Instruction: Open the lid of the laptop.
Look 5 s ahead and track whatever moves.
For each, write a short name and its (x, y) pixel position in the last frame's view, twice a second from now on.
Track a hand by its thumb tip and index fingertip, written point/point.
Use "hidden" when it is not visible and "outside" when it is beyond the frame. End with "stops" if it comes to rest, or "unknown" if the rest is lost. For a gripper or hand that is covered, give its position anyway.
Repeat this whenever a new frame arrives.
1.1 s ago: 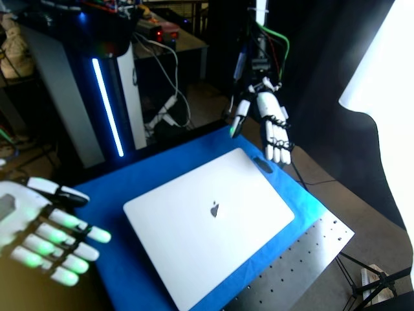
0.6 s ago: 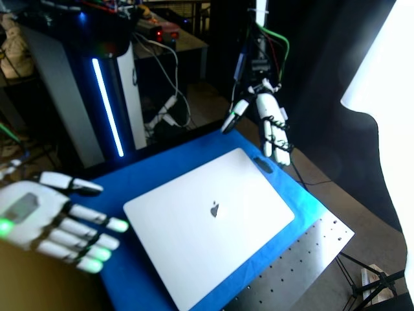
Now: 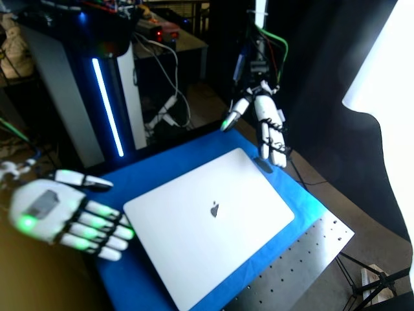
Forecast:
silver laptop: (208, 224) (208, 224) (208, 224) (208, 224) (208, 224) (210, 225) (214, 228) (217, 231) (218, 231) (219, 232) (225, 234)
left robot hand: (112, 185)/(133, 223) (124, 184)/(142, 209) (136, 183)/(154, 203) (136, 181)/(155, 202) (136, 181)/(155, 202) (137, 181)/(155, 202) (137, 181)/(156, 202) (139, 181)/(159, 203) (147, 182)/(175, 204) (154, 182)/(187, 206) (154, 183)/(189, 207)
right robot hand: (223, 130)/(265, 158) (222, 131)/(264, 159) (221, 133)/(263, 160) (217, 142)/(258, 169) (214, 156)/(245, 185) (214, 164)/(243, 196) (216, 167)/(250, 202) (218, 170)/(254, 206) (216, 170)/(253, 209) (219, 173)/(263, 216) (243, 186)/(322, 242)

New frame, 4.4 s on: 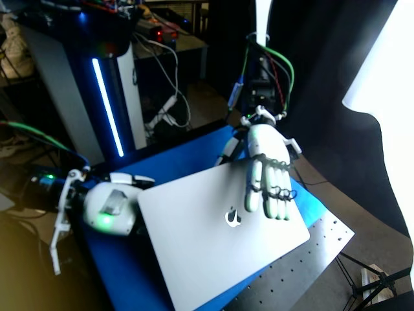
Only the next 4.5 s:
silver laptop: (218, 231) (224, 234) (230, 236) (235, 239) (237, 243) (240, 247) (236, 244) (233, 241) stops
left robot hand: (154, 182)/(187, 206) (154, 183)/(188, 207) (154, 183)/(190, 207) (154, 184)/(190, 208) (153, 185)/(189, 208) (152, 186)/(188, 209) (153, 184)/(188, 208) (140, 174)/(164, 194) (107, 152)/(104, 163) (81, 135)/(57, 139)
right robot hand: (214, 170)/(251, 211) (238, 183)/(310, 237) (262, 196)/(369, 263) (283, 212)/(397, 276) (302, 231)/(405, 280) (322, 250)/(412, 284) (305, 220)/(413, 255) (280, 179)/(393, 215) (256, 139)/(344, 170) (237, 107)/(304, 134)

